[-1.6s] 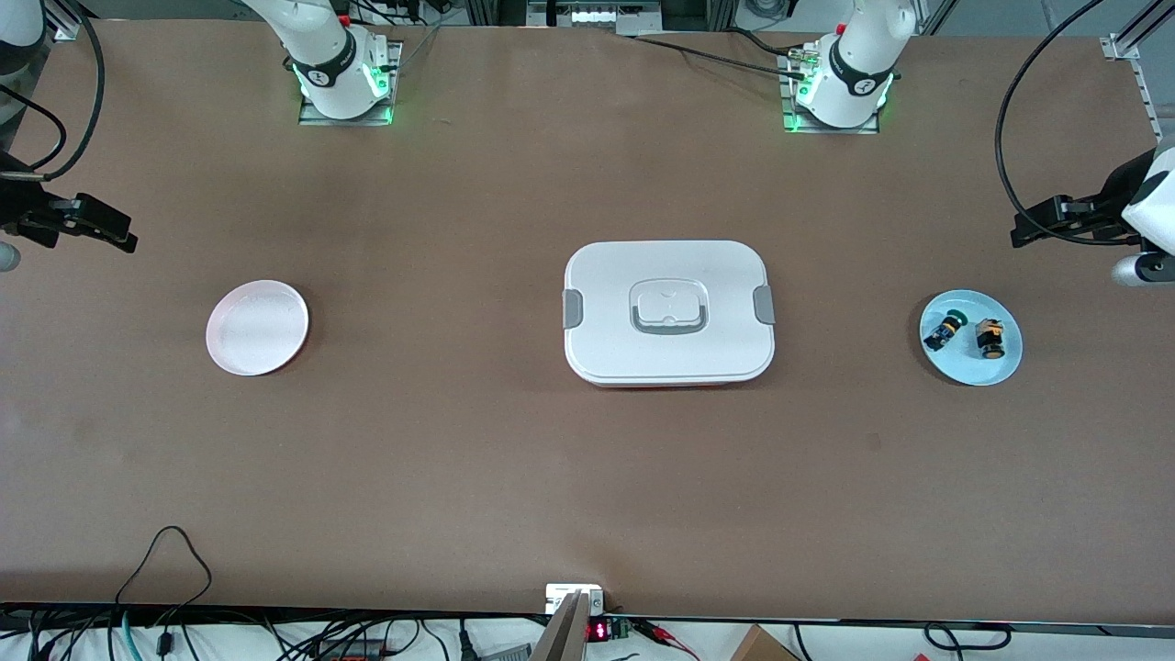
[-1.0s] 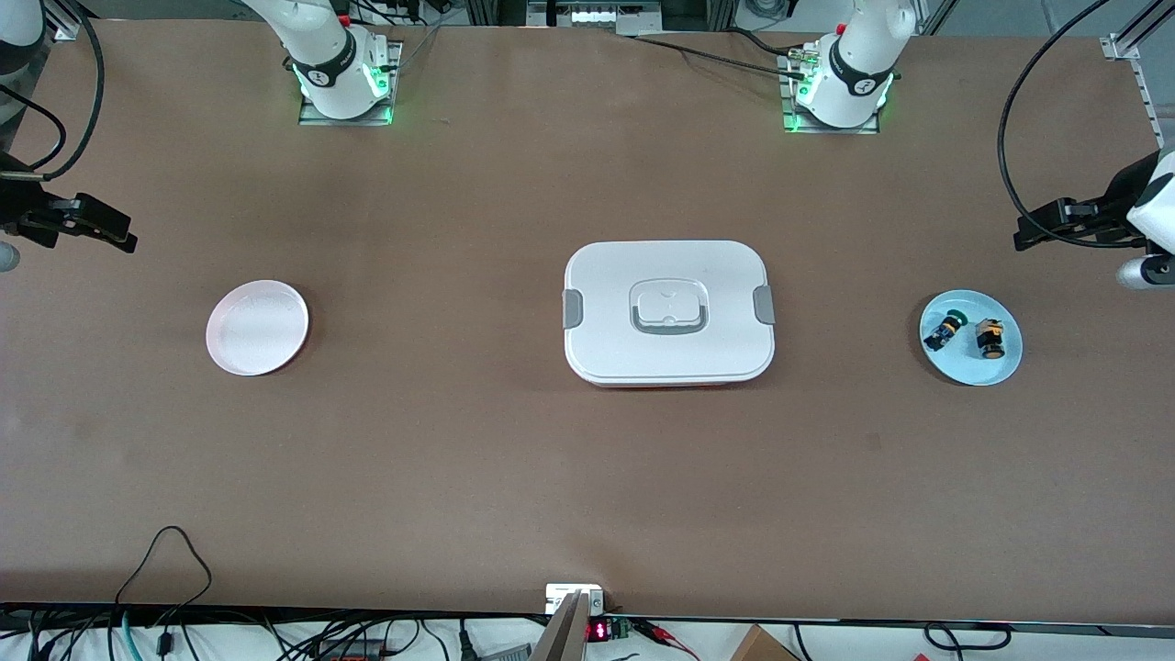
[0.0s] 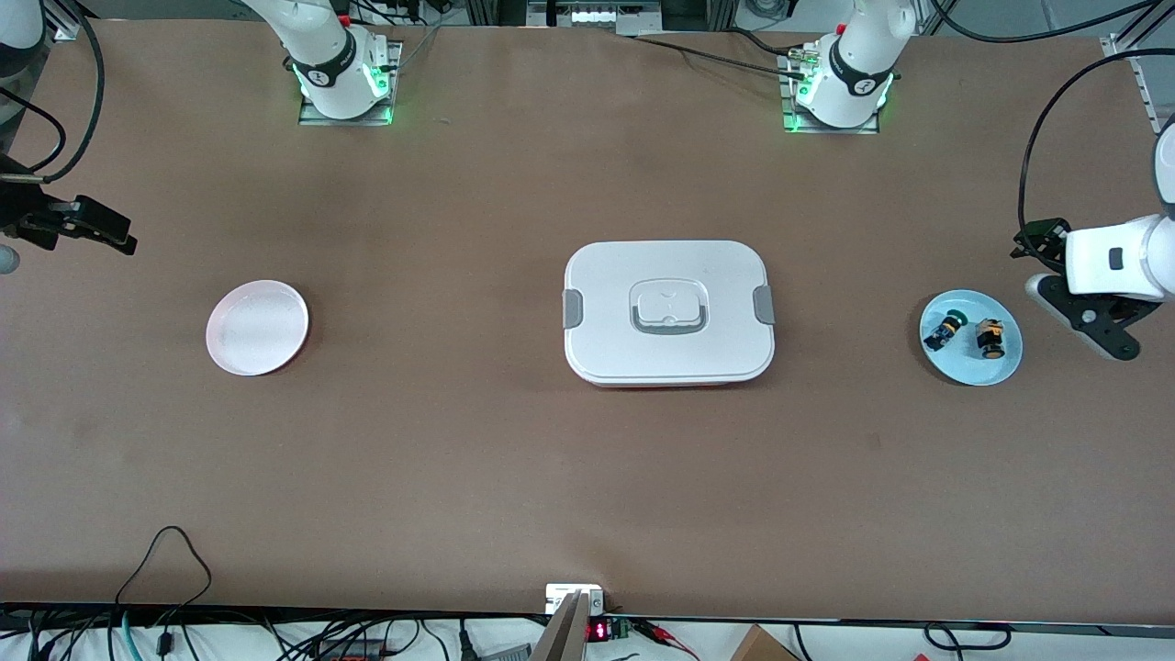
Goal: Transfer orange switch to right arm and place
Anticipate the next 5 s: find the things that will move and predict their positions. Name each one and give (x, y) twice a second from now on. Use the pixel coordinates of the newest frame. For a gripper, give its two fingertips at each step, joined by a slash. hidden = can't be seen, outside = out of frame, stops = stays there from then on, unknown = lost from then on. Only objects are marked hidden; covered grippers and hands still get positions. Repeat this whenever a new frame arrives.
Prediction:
robot's left gripper: (1017, 253)/(1069, 296) (1024, 282)/(1039, 341) (1036, 309)/(1033, 365) (1024, 319)/(1019, 368) (998, 325)/(992, 369) (1000, 322)/(995, 365) (1009, 319)/(1006, 361) (1000, 319)/(997, 361) (992, 324)/(990, 364) stops

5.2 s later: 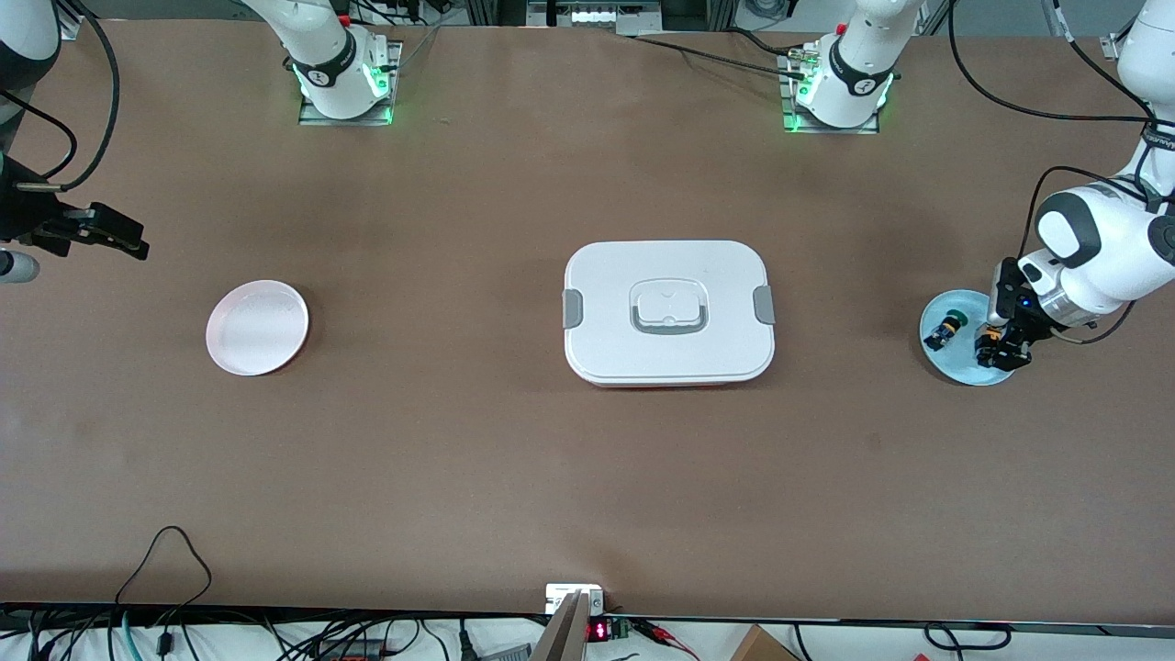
orange and black switch: (988, 342) (979, 350) (923, 348) (817, 327) (720, 295) (630, 264) (550, 233) (493, 202) (476, 192) stops
robot's left gripper: (987, 335)/(984, 364) (977, 342)/(972, 373) (922, 332)/(917, 367) (805, 307)/(799, 347) (691, 263)/(681, 314) (623, 233)/(618, 297) (523, 201)/(523, 263) (482, 172)/(478, 230) (464, 165)/(461, 223) stops
robot's right gripper: (68, 252)/(140, 255) (68, 251)/(140, 255) (72, 254)/(144, 258) (73, 250)/(143, 254) (151, 252)/(198, 247) (244, 231)/(264, 211) (327, 215)/(321, 185) (387, 235)/(370, 219) (436, 228)/(411, 217) (463, 214)/(443, 202) (480, 203)/(461, 191)

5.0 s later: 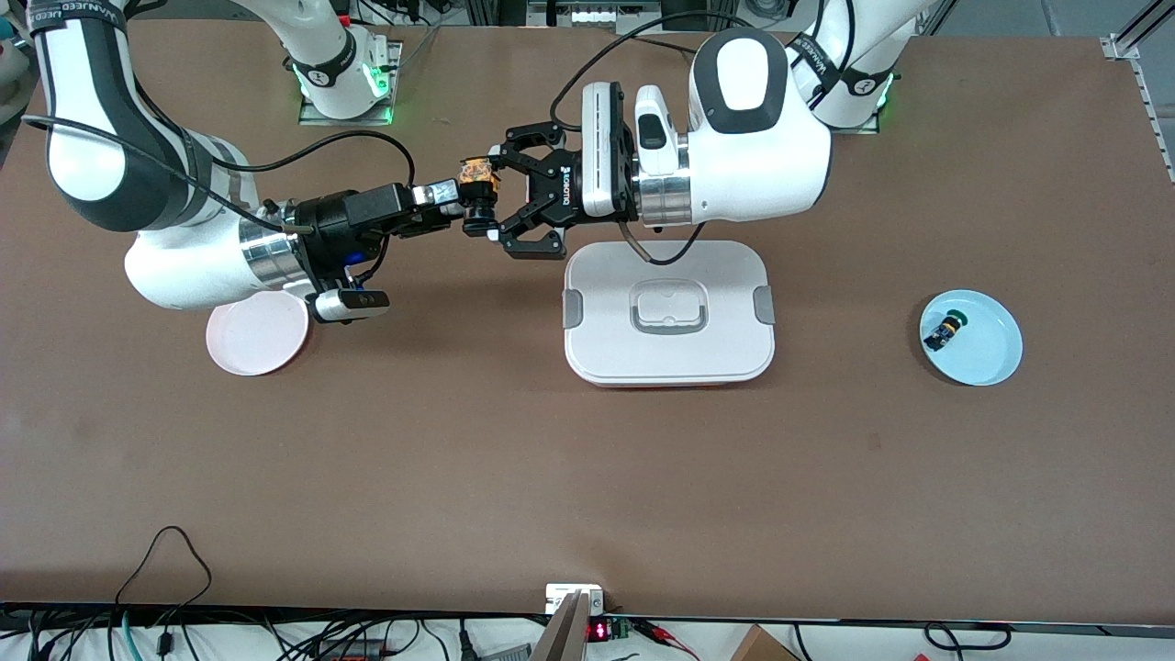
orange and black switch: (477, 195) (477, 195) (477, 195) (477, 195) (487, 195) (494, 196) (477, 209) (401, 229) (299, 253) (252, 279) (229, 303)
robot's left gripper: (466, 169)/(464, 228) (466, 169)/(464, 228) (465, 168)/(464, 227) (465, 168)/(464, 228) (492, 172)/(492, 253) (655, 240)/(652, 323) (813, 305)/(812, 381) (929, 354)/(943, 427) (967, 362)/(982, 430) (1013, 356)/(1036, 427) (1047, 301)/(1107, 371)
robot's right gripper: (480, 203)/(461, 191) (489, 197)/(478, 188) (489, 195)/(481, 188) (490, 195)/(481, 188) (497, 194)/(490, 187) (501, 187)/(493, 179) (490, 205)/(484, 195) (400, 228)/(400, 214) (299, 248)/(304, 230) (196, 303)/(200, 284) (205, 317)/(208, 299)

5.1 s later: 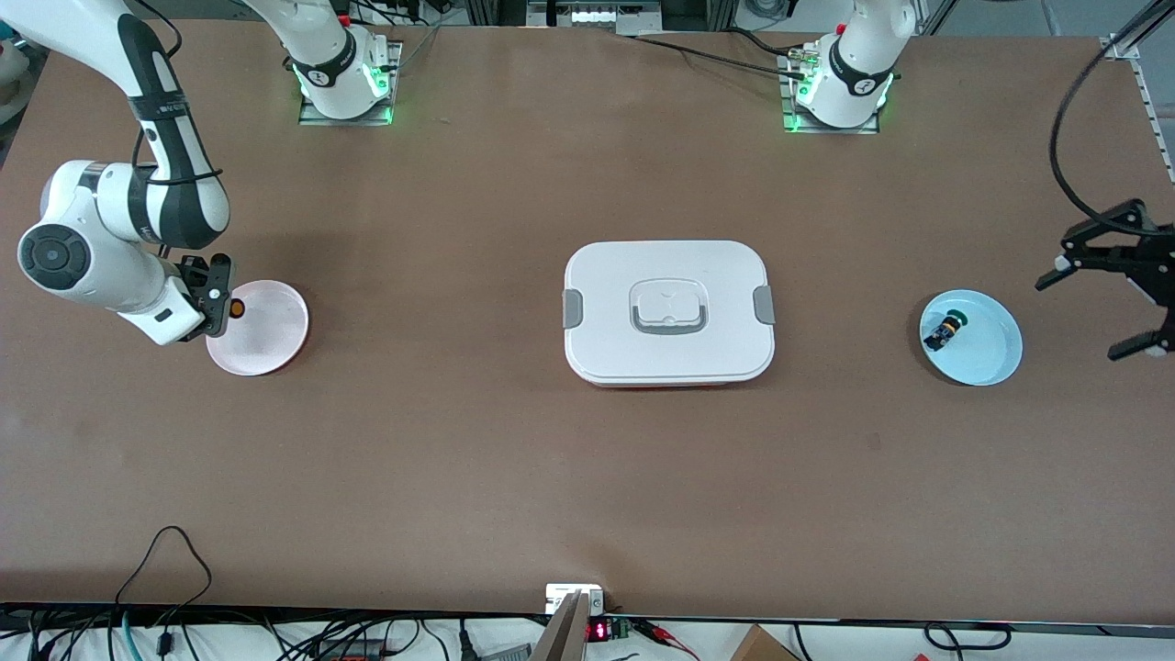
orange and black switch: (226, 307) (234, 317) (252, 329) (259, 330) stops
robot's left gripper: (1040, 291)/(1105, 355) (1008, 246)/(1091, 287) (997, 237)/(1072, 250) (955, 229)/(1026, 223) (950, 234)/(1020, 227) (948, 239)/(1017, 231) (957, 236)/(1030, 233) (972, 235)/(1051, 237) (977, 236)/(1055, 238) stops
robot's right gripper: (208, 318)/(211, 300) (215, 330)/(218, 313) (233, 340)/(235, 324) (242, 346)/(249, 320) (202, 354)/(218, 305) (155, 343)/(188, 292) (151, 309)/(207, 277) (158, 263)/(220, 249) (66, 257)/(142, 260) (6, 230)/(85, 237) (46, 225)/(119, 232)

